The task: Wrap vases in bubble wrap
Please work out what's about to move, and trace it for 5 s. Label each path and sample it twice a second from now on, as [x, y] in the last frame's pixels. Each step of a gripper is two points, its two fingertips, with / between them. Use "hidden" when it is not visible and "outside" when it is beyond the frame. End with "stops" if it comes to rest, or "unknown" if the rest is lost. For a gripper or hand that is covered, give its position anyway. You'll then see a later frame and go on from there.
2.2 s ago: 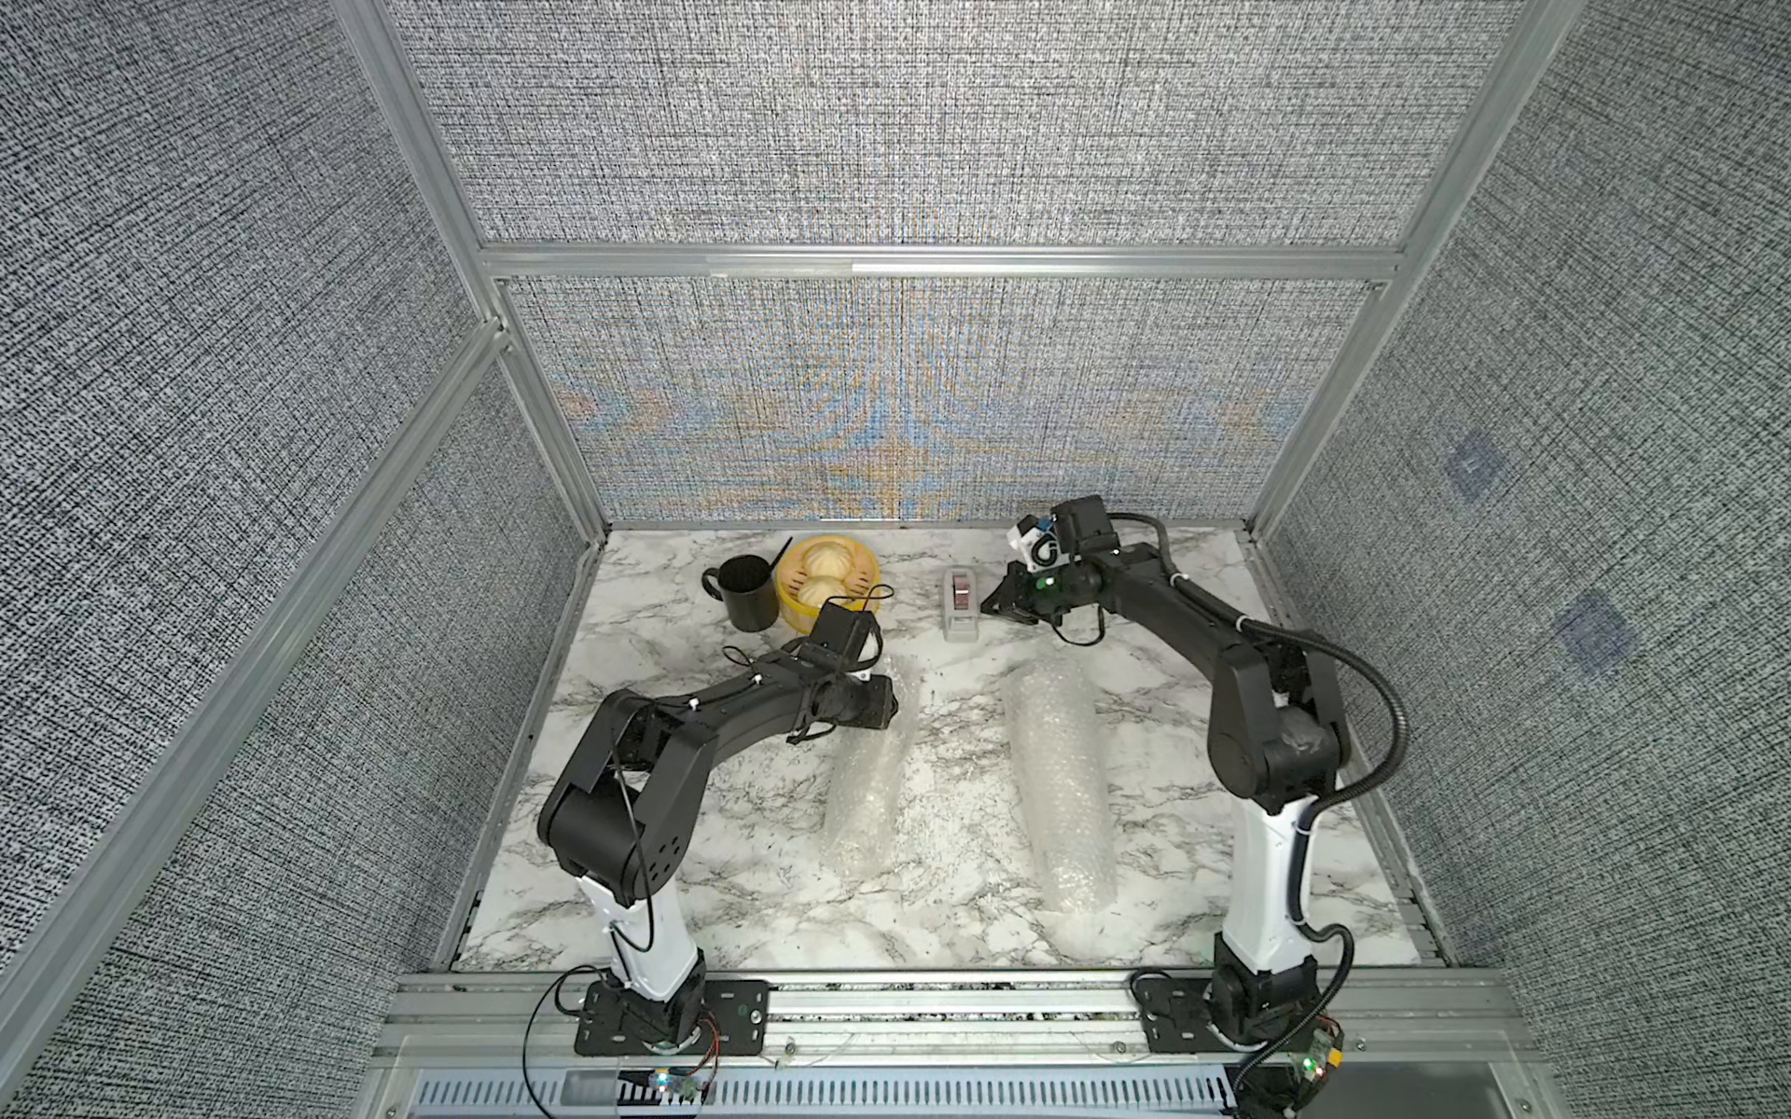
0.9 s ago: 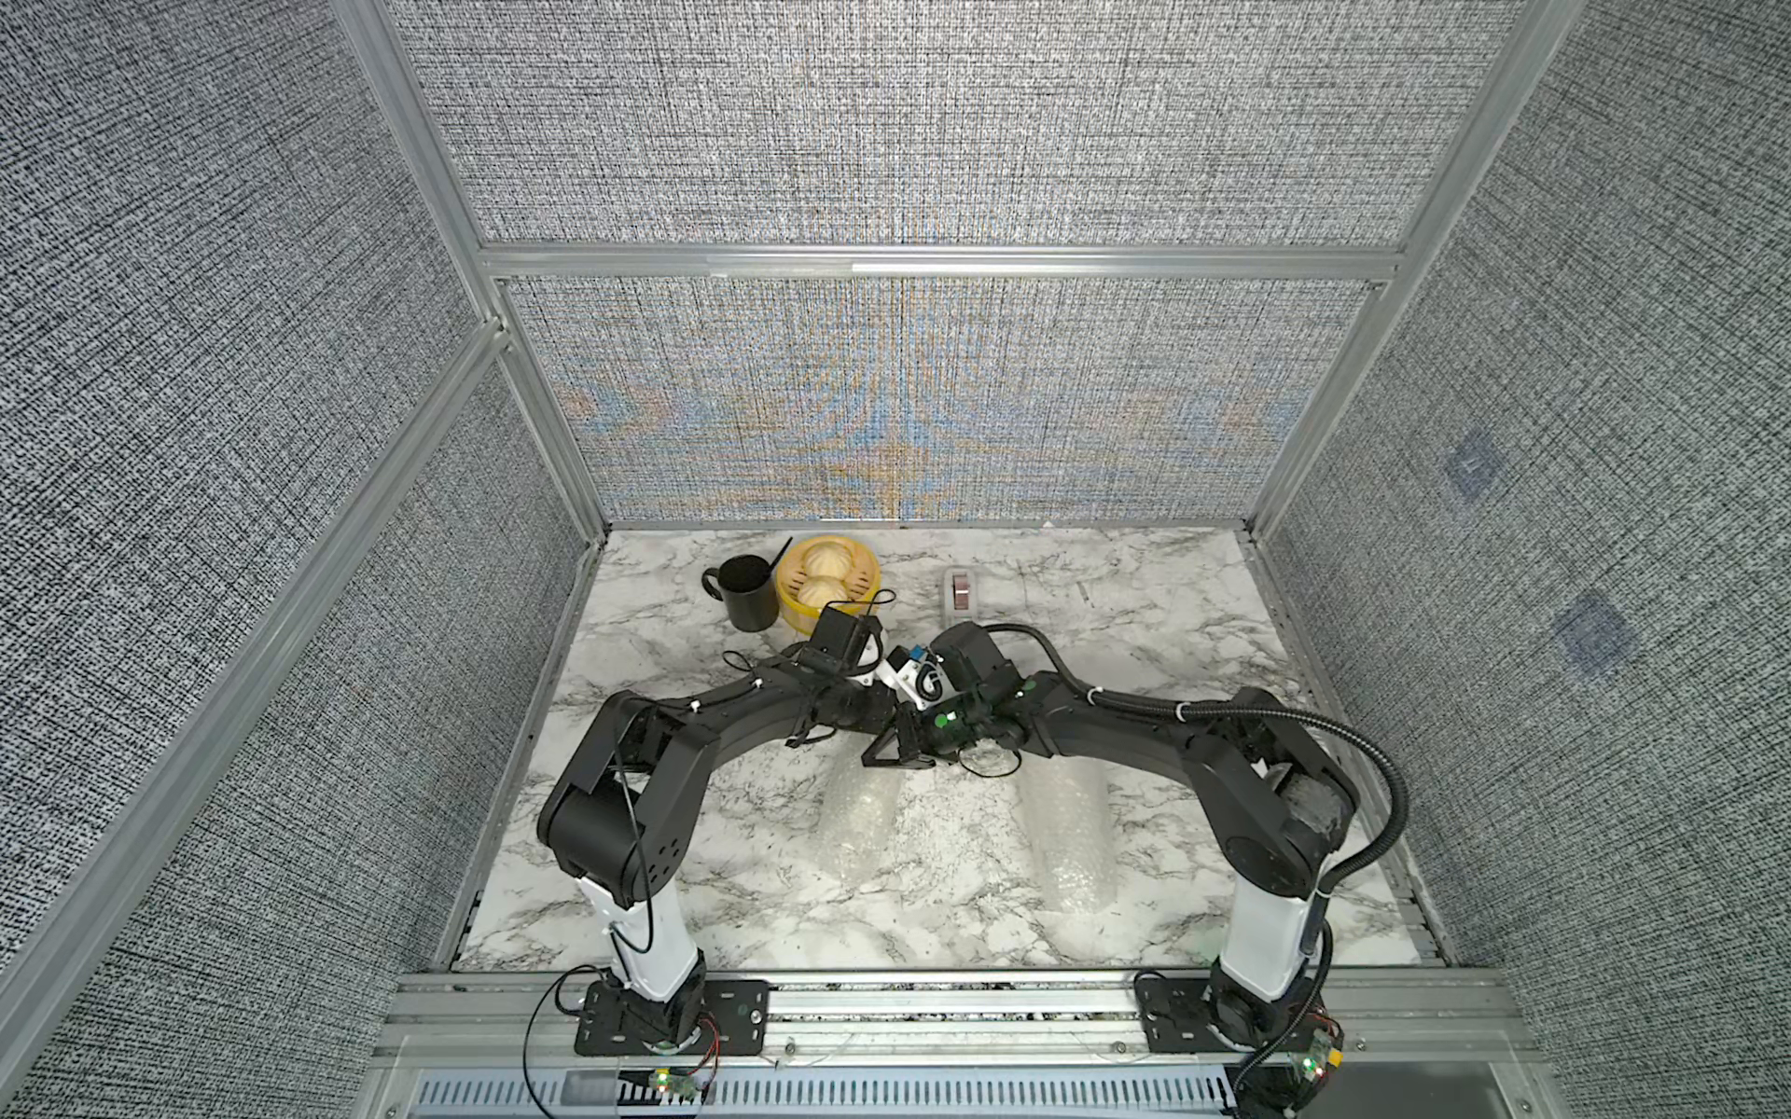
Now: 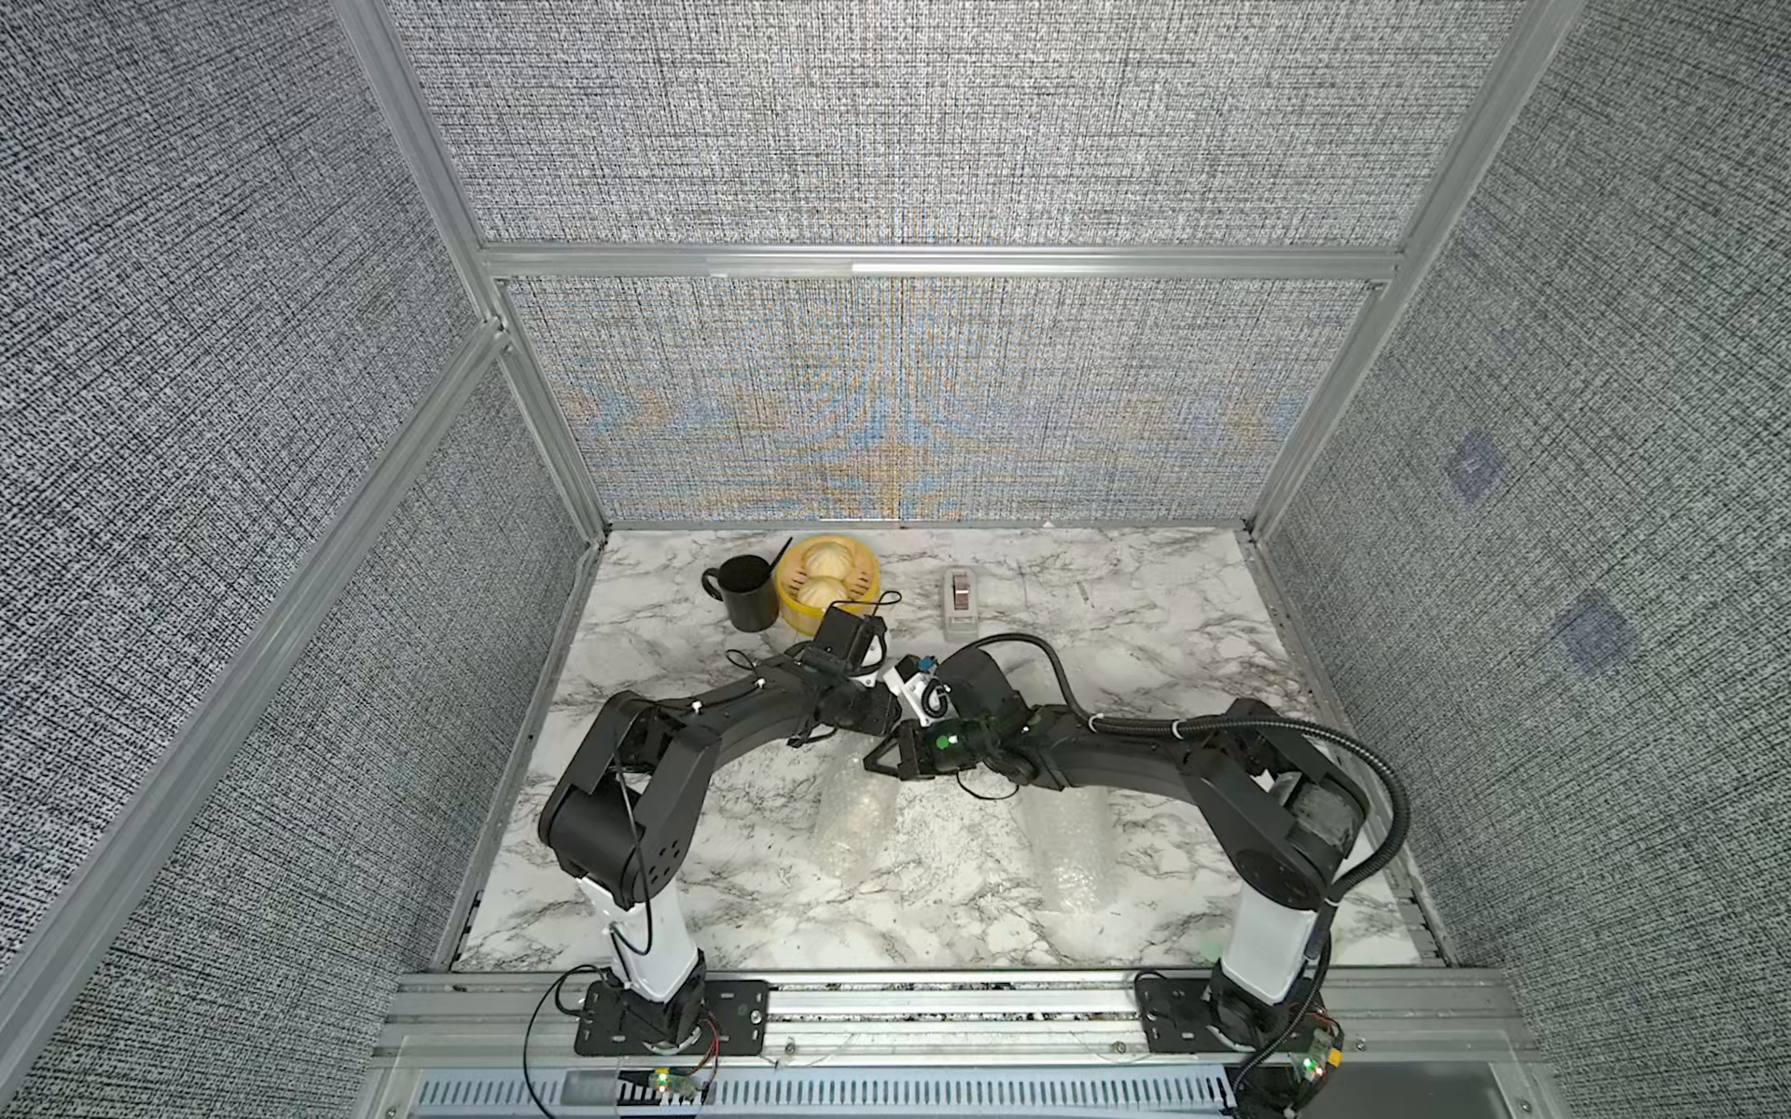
robot's left gripper: [872, 710]/[899, 715] [858, 725]/[899, 732] [827, 702]/[882, 708] [810, 698]/[864, 698] [824, 811]/[881, 809] [839, 837]/[880, 834] [843, 836]/[881, 835] [843, 836]/[881, 836] [840, 833]/[881, 834] [818, 806]/[869, 804] [827, 790]/[872, 788]
robot's right gripper: [865, 770]/[866, 770] [865, 785]/[866, 785] [861, 787]/[861, 787] [875, 806]/[876, 806] [877, 800]/[878, 800] [877, 791]/[878, 791] [877, 796]/[878, 796] [885, 797]/[886, 797] [877, 806]/[878, 806] stops

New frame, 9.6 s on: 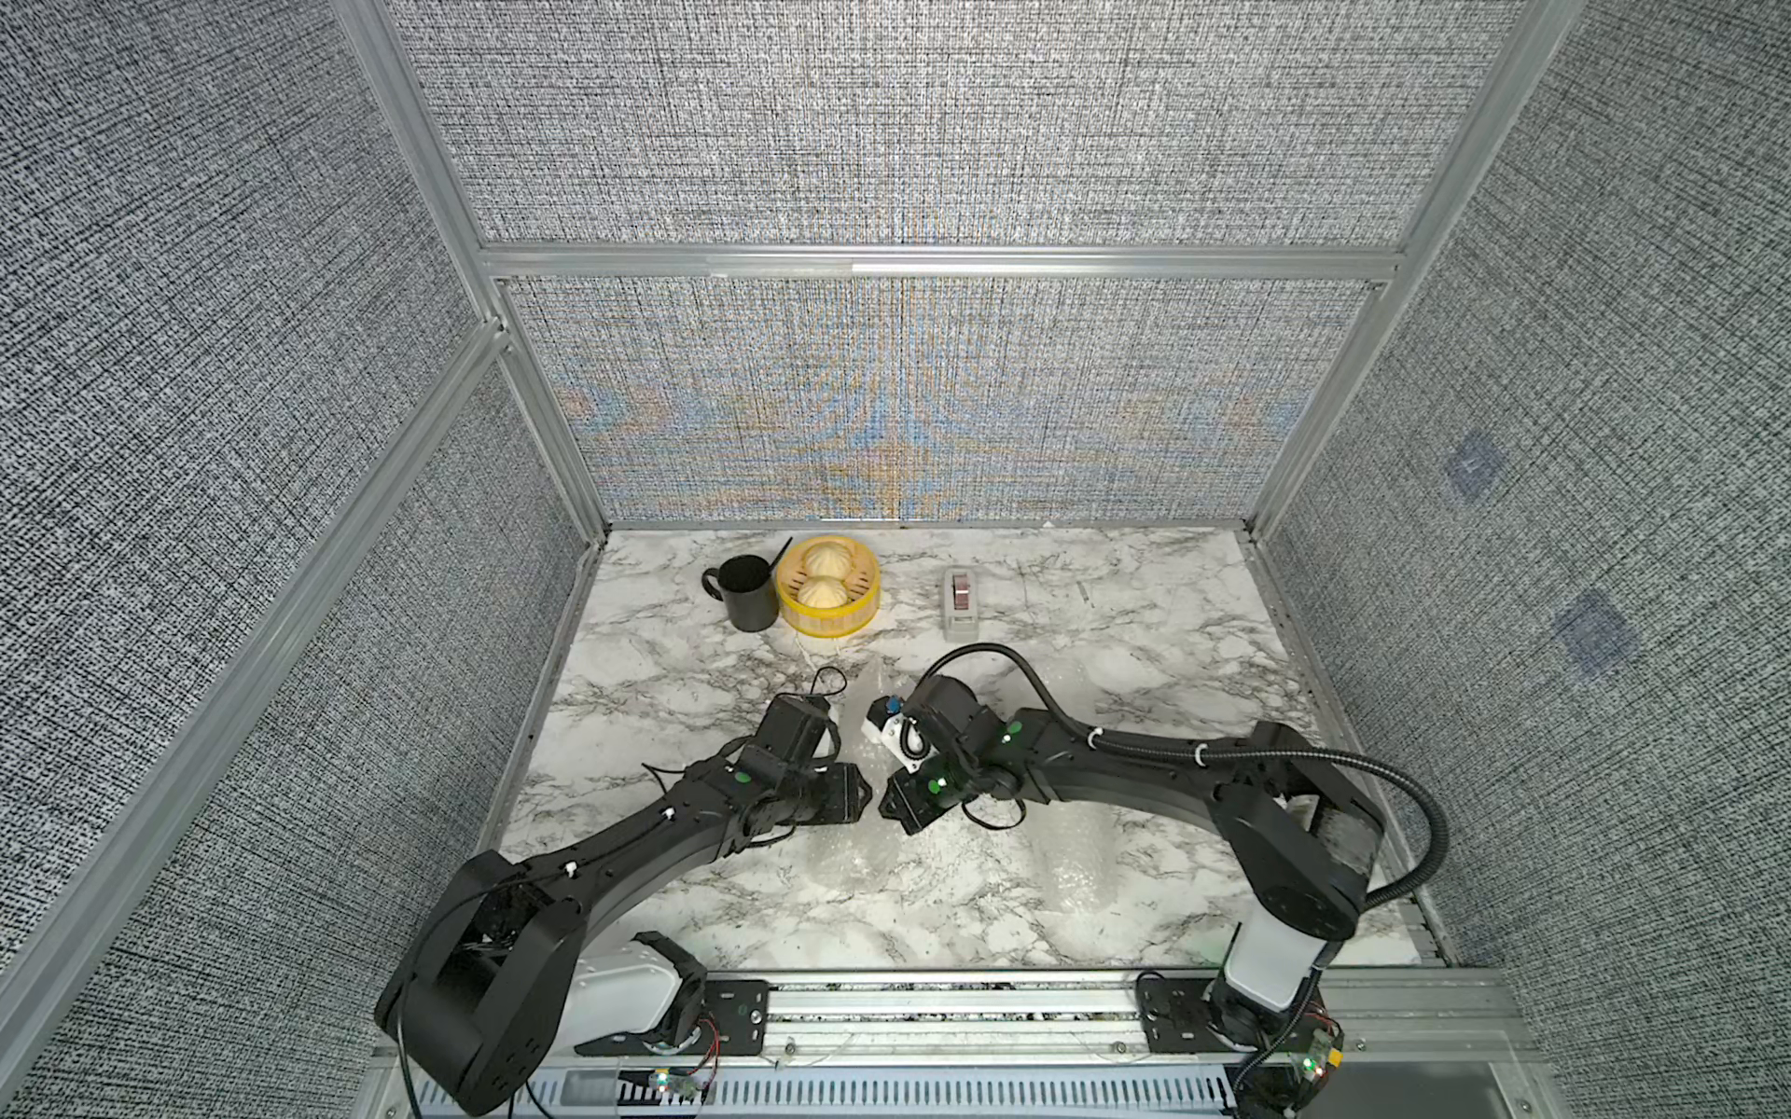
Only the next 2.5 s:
robot's left gripper: [832, 799]/[866, 797] [829, 800]/[867, 797] [794, 748]/[860, 746] [614, 709]/[686, 688] [623, 713]/[696, 698] [650, 685]/[720, 678]
robot's right gripper: [881, 812]/[882, 812] [879, 821]/[880, 820] [925, 754]/[935, 749] [1153, 696]/[1223, 711] [1134, 687]/[1203, 688] [1116, 678]/[1181, 674]

